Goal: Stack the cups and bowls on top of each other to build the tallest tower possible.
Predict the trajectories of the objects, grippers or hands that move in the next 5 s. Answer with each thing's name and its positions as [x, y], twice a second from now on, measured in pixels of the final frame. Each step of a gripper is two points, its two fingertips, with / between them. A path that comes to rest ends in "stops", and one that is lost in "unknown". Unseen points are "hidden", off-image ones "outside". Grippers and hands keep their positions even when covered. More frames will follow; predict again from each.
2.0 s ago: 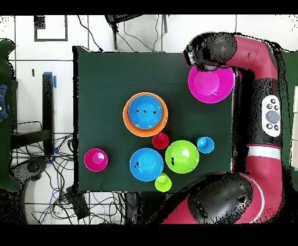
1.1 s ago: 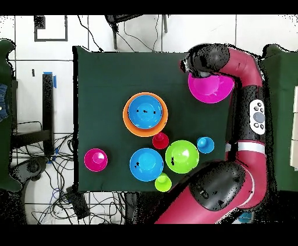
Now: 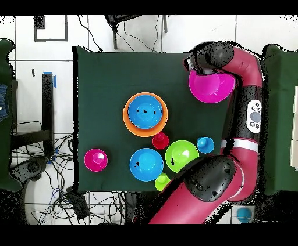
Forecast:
gripper: [186, 64]/[194, 62] [191, 63]/[199, 60] [191, 69]/[200, 65] [188, 80]/[196, 75] [188, 87]/[196, 82] [191, 89]/[198, 85] [187, 91]/[194, 88] [184, 93]/[191, 90] [185, 92]/[190, 90] [189, 88]/[191, 87] [191, 86]/[191, 85]

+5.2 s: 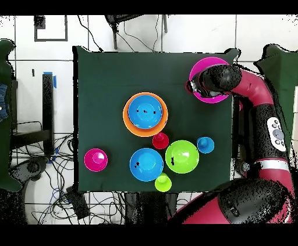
large magenta bowl: [212, 80] [213, 78] [216, 74] [220, 61] [221, 57] [219, 56] [213, 60] [201, 66] [182, 70] [163, 76] [148, 87]
gripper: [190, 85]/[191, 85] [191, 82]/[191, 82] [193, 78]/[194, 78] [201, 65]/[201, 65] [204, 60]/[204, 60] [204, 60]/[204, 60] [201, 63]/[201, 63] [189, 71]/[189, 71] [167, 77]/[167, 77] [145, 83]/[145, 83] [127, 95]/[127, 95]

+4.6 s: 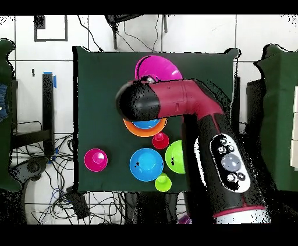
large magenta bowl: [159, 78] [145, 90] [136, 101] [136, 107] [141, 112] [149, 111] [160, 105] [171, 106] [168, 106] [161, 111] [153, 110]
gripper: [142, 85]/[142, 85] [124, 97]/[124, 97] [115, 104]/[115, 104] [115, 109]/[115, 109] [119, 115]/[119, 115] [126, 112]/[126, 112] [136, 107]/[136, 107] [147, 107]/[147, 107] [144, 105]/[144, 105] [138, 107]/[138, 107] [130, 106]/[130, 106]

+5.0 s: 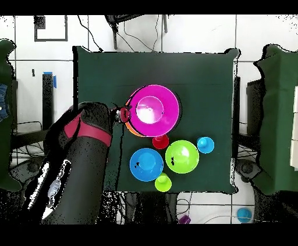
large magenta bowl: [153, 110] [151, 110] [152, 112] [145, 113] stops
gripper: [130, 106]/[130, 106] [129, 106]/[129, 106] [130, 108]/[130, 108] [129, 109]/[137, 108] [128, 109]/[136, 108] [126, 106]/[134, 106] [122, 97]/[132, 98] [116, 92]/[126, 94] [121, 104]/[131, 106] [119, 122]/[129, 124] [119, 130]/[128, 131]

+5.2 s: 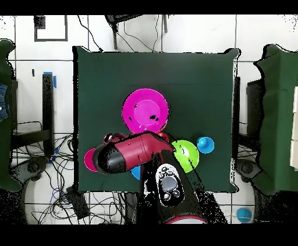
blue bowl: [146, 164] [146, 164] [146, 164] [146, 164] [146, 164] [146, 167] [146, 174] [149, 179] [152, 182] [154, 180] [154, 179]
small green cup: hidden hidden hidden hidden hidden hidden hidden [180, 195] hidden hidden [229, 138]
gripper: [119, 131]/[129, 132] [124, 139]/[133, 140] [131, 151]/[141, 152] [133, 162]/[142, 162] [131, 168]/[140, 168] [131, 176]/[139, 175] [135, 181]/[143, 180] [138, 181]/[146, 181] [143, 179]/[143, 179] stops

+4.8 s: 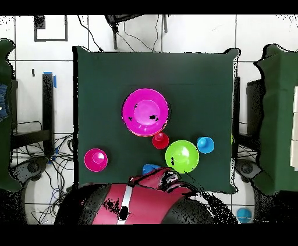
blue bowl: [154, 179] [154, 179] [156, 178] [158, 180] [161, 182] [164, 184] [163, 184] [162, 184] [162, 184] [164, 184] [169, 184]
gripper: [143, 177]/[143, 177] [143, 176]/[143, 176] [137, 171]/[144, 171] [135, 165]/[140, 165] [136, 162]/[136, 162] [138, 161]/[138, 161] [134, 161]/[140, 161] [131, 161]/[139, 161] [130, 161]/[139, 161] [138, 162]/[147, 161] [154, 168]/[162, 168]

